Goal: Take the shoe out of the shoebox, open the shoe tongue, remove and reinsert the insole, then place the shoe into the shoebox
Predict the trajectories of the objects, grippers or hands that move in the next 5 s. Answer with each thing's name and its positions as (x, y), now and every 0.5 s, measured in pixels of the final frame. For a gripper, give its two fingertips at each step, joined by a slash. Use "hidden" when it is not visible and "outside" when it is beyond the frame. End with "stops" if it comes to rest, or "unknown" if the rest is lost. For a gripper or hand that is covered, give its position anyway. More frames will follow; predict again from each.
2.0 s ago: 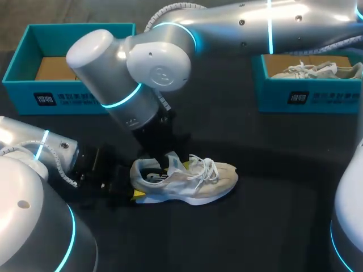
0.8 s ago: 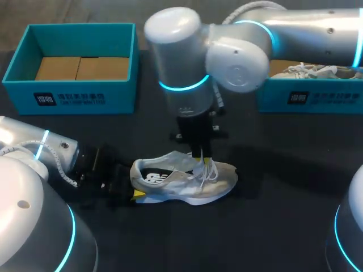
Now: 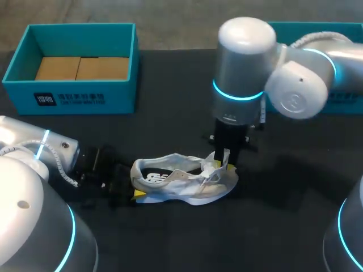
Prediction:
robot's right gripper: (221, 166)/(225, 167) (221, 170)/(233, 176) (209, 157)/(239, 167) (193, 142)/(226, 146) (173, 143)/(205, 133) (172, 148)/(196, 127) (169, 147)/(192, 125) (162, 153)/(174, 125) (164, 153)/(170, 139) (167, 146)/(167, 146) (172, 153)/(172, 153)

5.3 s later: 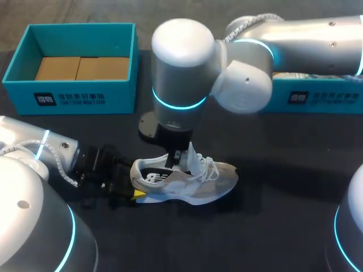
robot's right gripper: (175, 163)/(175, 163) (170, 163)/(170, 163) (170, 172)/(170, 172) (172, 175)/(174, 168) (171, 176)/(173, 167) (168, 188)/(172, 169) (170, 180)/(171, 175) (171, 180)/(171, 179) (174, 173)/(174, 173) (178, 170)/(178, 170) (180, 165)/(180, 165)

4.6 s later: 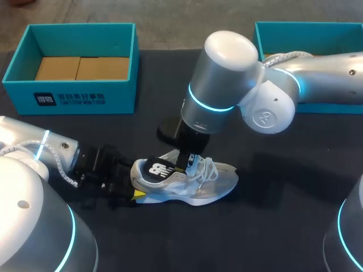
black insole with white logo: (185, 177) (185, 174) (179, 167) (173, 165) (171, 165) stops
robot's right gripper: (179, 169)/(179, 169) (180, 164)/(180, 164) (173, 153)/(173, 153) (165, 151)/(166, 151) (163, 153)/(165, 145) (165, 150)/(168, 142) (161, 148)/(161, 147) (159, 145)/(159, 145) (164, 138)/(164, 138) (172, 134)/(172, 134) (181, 129)/(181, 129)

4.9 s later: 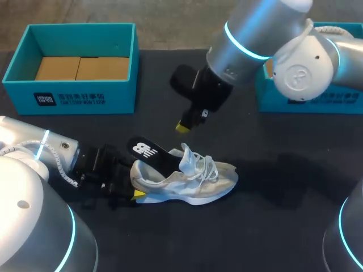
black insole with white logo: (170, 165) (170, 165) (170, 165) (170, 165) (170, 165) (170, 165) (170, 165) (168, 165) (163, 159) (157, 146) (152, 128)
robot's right gripper: (179, 131)/(179, 131) (184, 127)/(185, 125) (176, 138)/(180, 120) (166, 147)/(169, 128) (162, 153)/(163, 137) (159, 155)/(159, 147) (157, 158)/(157, 152) (155, 157)/(155, 157) (150, 149)/(150, 149) (146, 133)/(146, 132) (140, 112)/(141, 112)

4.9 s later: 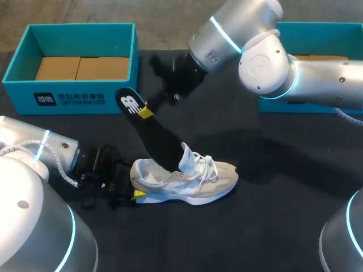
black insole with white logo: (153, 133) (150, 109) (150, 93) (151, 91) (151, 91) (148, 81) (157, 74) (177, 74) (200, 72) (212, 71) (220, 70)
robot's right gripper: (142, 116)/(142, 116) (137, 91)/(137, 90) (140, 75)/(140, 75) (141, 76)/(141, 76) (141, 76)/(141, 76) (139, 62)/(140, 62) (150, 46)/(150, 46) (168, 50)/(168, 50) (191, 48)/(191, 48) (211, 46)/(211, 46) (214, 49)/(214, 49)

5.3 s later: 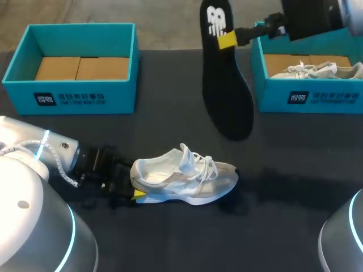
black insole with white logo: (225, 70) (240, 75) (252, 81) (253, 92) (253, 96) stops
robot's left gripper: (147, 173)/(145, 194) (147, 173)/(145, 194) (147, 173)/(145, 194) (147, 173)/(145, 194) (147, 173)/(145, 194) (146, 170)/(142, 195) (142, 168)/(136, 193) (133, 163)/(127, 188) (132, 163)/(126, 189) (133, 156)/(128, 181) (137, 152)/(133, 178)
robot's right gripper: (219, 44)/(220, 44) (247, 36)/(248, 36) (250, 51)/(250, 51) (251, 64)/(251, 64) stops

